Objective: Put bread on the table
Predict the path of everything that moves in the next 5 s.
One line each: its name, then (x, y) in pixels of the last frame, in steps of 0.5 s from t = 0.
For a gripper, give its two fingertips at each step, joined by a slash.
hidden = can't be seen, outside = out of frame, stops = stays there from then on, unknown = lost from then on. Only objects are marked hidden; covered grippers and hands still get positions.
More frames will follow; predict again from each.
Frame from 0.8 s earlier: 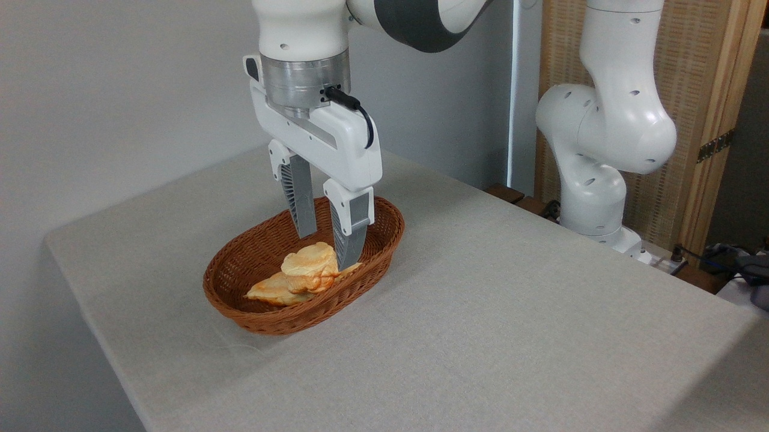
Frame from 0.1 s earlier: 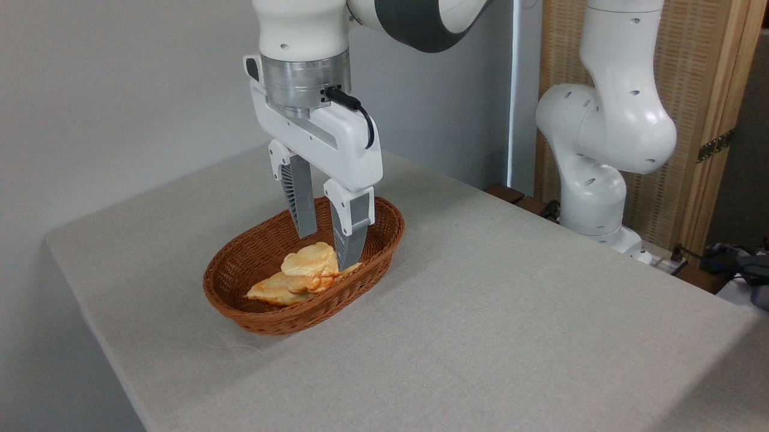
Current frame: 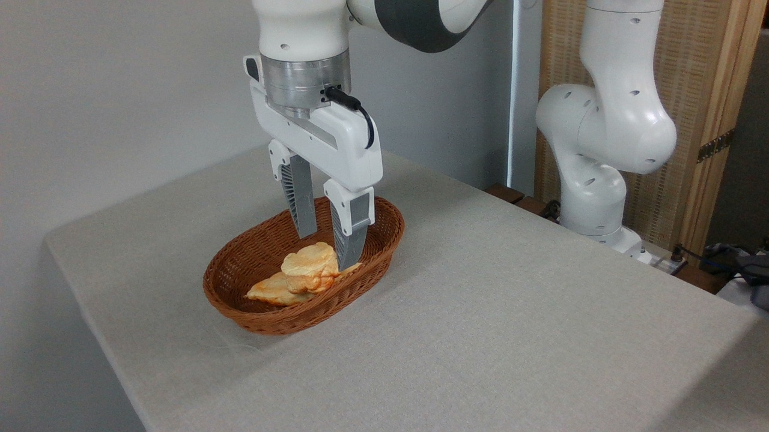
robot gripper: (308, 235)/(347, 266) (308, 235)/(347, 266) (308, 235)/(347, 266) (308, 235)/(348, 267) (311, 238)/(353, 271) (319, 239)/(360, 272) (311, 233)/(343, 265) (312, 236)/(330, 266) (314, 242)/(323, 272) (316, 248)/(324, 278) (317, 253)/(325, 281)

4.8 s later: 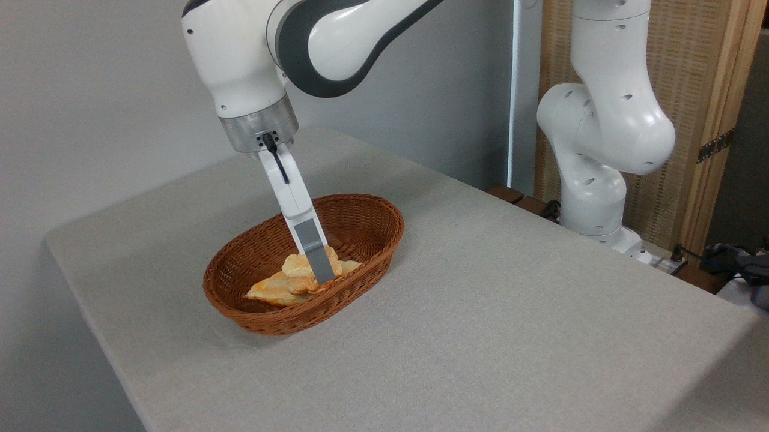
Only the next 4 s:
round bread roll: (311, 270) (312, 271) (312, 272) (322, 279) (343, 289) (359, 308) (398, 357) (412, 377) (418, 385)
robot gripper: (317, 251)/(326, 281) (318, 254)/(325, 280) (318, 258)/(325, 280) (325, 261)/(338, 283) (340, 268)/(360, 289) (348, 271)/(375, 296) (343, 271)/(377, 301) (334, 274)/(370, 305) (310, 262)/(351, 293)

